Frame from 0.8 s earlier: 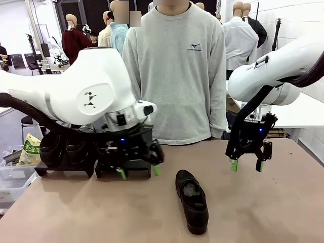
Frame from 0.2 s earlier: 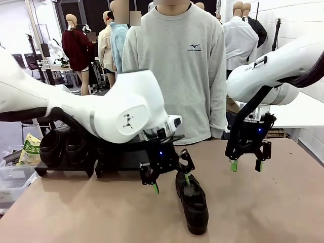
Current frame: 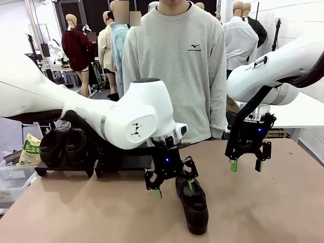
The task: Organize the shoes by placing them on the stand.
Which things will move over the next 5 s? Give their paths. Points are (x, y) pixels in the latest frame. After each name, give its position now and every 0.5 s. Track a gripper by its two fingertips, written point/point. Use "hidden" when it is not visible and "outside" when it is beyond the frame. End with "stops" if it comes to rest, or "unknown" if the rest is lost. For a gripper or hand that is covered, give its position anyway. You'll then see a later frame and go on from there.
black leather shoe: (192, 201) (192, 201) (192, 201) (192, 201) (192, 204) (175, 177) (155, 154) (142, 144) (138, 137) (132, 138) (134, 140)
robot's left gripper: (190, 188)/(162, 195) (196, 198)/(169, 203) (194, 206)/(171, 209) (188, 209)/(178, 211) (182, 212)/(181, 212) (182, 198)/(181, 198) (140, 162)/(139, 162) (134, 153)/(133, 153) (128, 143)/(127, 143) (125, 146)/(124, 146) (126, 148)/(125, 148)

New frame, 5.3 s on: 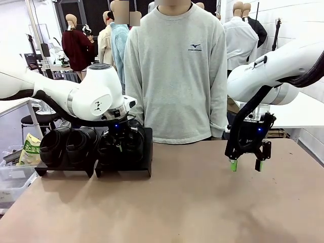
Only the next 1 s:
robot's left gripper: (129, 149)/(123, 150) (135, 142)/(119, 144) (137, 138)/(116, 141)

